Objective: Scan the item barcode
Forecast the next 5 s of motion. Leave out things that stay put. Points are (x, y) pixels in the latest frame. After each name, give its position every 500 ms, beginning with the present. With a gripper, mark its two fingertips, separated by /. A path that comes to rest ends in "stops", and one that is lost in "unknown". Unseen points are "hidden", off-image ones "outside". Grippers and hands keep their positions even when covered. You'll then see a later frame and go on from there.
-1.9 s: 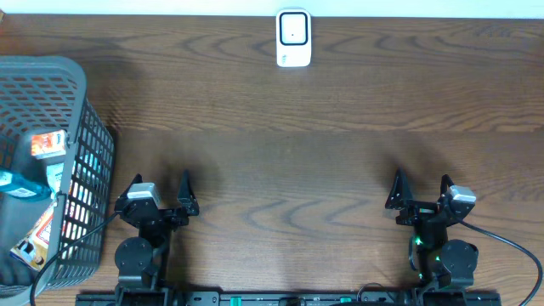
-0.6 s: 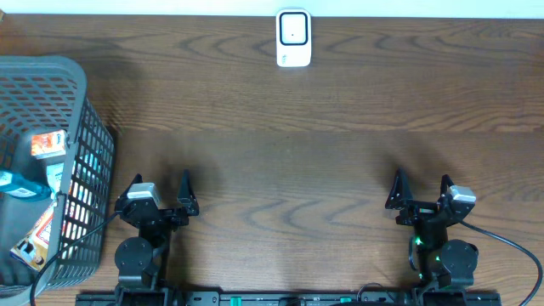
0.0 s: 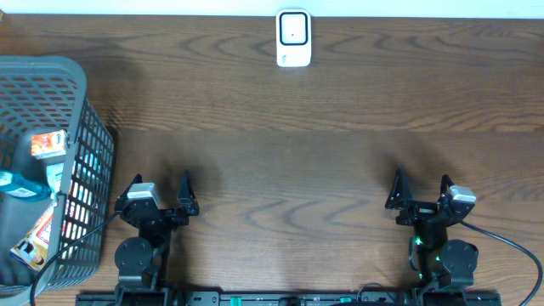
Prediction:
robot's left gripper: (141, 175)/(184, 172) (137, 175)/(182, 171) (130, 177)/(175, 171) (132, 175)/(177, 169) (178, 169)/(218, 183) (194, 167)/(230, 197) (192, 130)/(229, 158) (176, 65)/(221, 96) (97, 47)/(163, 54) (81, 86)/(148, 88) outside/(49, 88)

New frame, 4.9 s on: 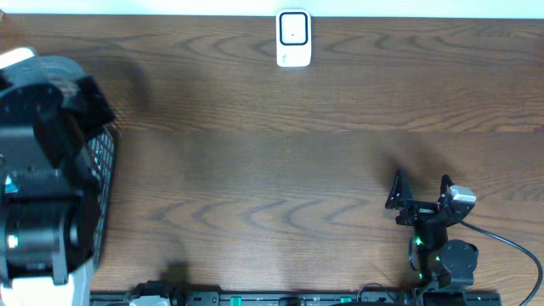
teal mouthwash bottle: (19, 185) (19, 185) (19, 185) (19, 184) (22, 178) (49, 159) (92, 130) (136, 101) (207, 116) (270, 136) (270, 133)
robot's left gripper: (4, 110)/(70, 82) outside outside outside/(2, 152) outside/(3, 155) outside outside (78, 90)/(85, 74) (208, 101)/(222, 92) (253, 122)/(266, 114) (255, 124)/(277, 114)

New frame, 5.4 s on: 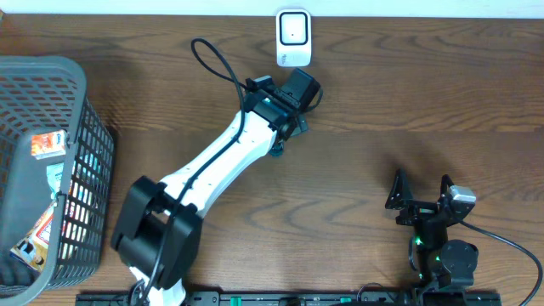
cream and orange snack bag: (50, 229) (50, 229) (50, 229) (50, 229) (50, 229) (36, 198) (23, 166) (33, 137) (136, 115) (239, 93) (317, 95)
robot's left gripper: (249, 131)/(288, 119) (129, 65)/(182, 34) outside (35, 234)/(18, 198) (48, 242)/(39, 212) (61, 244)/(56, 227) (58, 234)/(58, 231) outside outside (201, 52)/(204, 57) (353, 81)/(355, 83)

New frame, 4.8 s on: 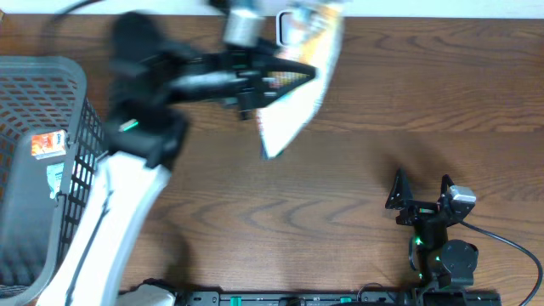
cream and orange snack bag: (301, 80) (331, 116) (322, 141) (327, 146) stops
robot's left gripper: (314, 64)/(315, 68) (338, 112)/(341, 113) (322, 129)/(325, 130) (308, 136)/(330, 142) (322, 107)/(352, 115) (98, 60)/(157, 37) outside outside (34, 175)/(45, 133) (66, 192)/(69, 154) (75, 203)/(76, 166)

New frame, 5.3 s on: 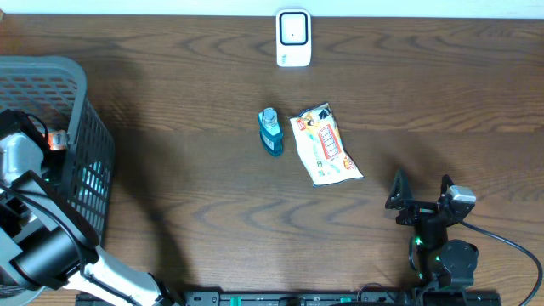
light blue wipes packet: (71, 176) (58, 162) (41, 106) (131, 120) (227, 162) (255, 176) (267, 180) (279, 184) (284, 185) stops
robot's left gripper: (75, 194)/(77, 178) (58, 161)/(57, 150) outside (152, 114)/(159, 104) (219, 171)/(226, 166) (257, 171)/(261, 163) (274, 183)/(282, 167) (279, 186)/(295, 161) (273, 161)/(296, 136) (168, 93)/(223, 72) outside

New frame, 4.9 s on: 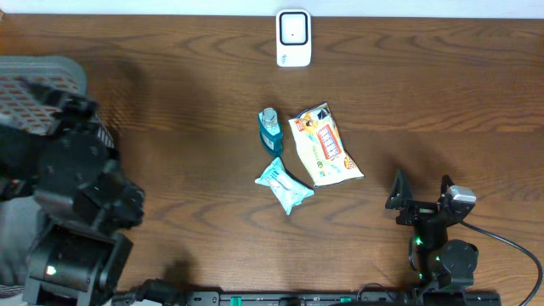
small orange box: hidden (48, 144) (48, 144) (48, 144) hidden hidden hidden hidden hidden (167, 54) (258, 112)
robot's left gripper: outside/(24, 84) outside outside (22, 171)/(34, 129) (47, 167)/(54, 128) (54, 158)/(58, 135) (60, 153)/(61, 152) (25, 134)/(26, 133) outside (174, 77)/(175, 76) (247, 125)/(249, 125)

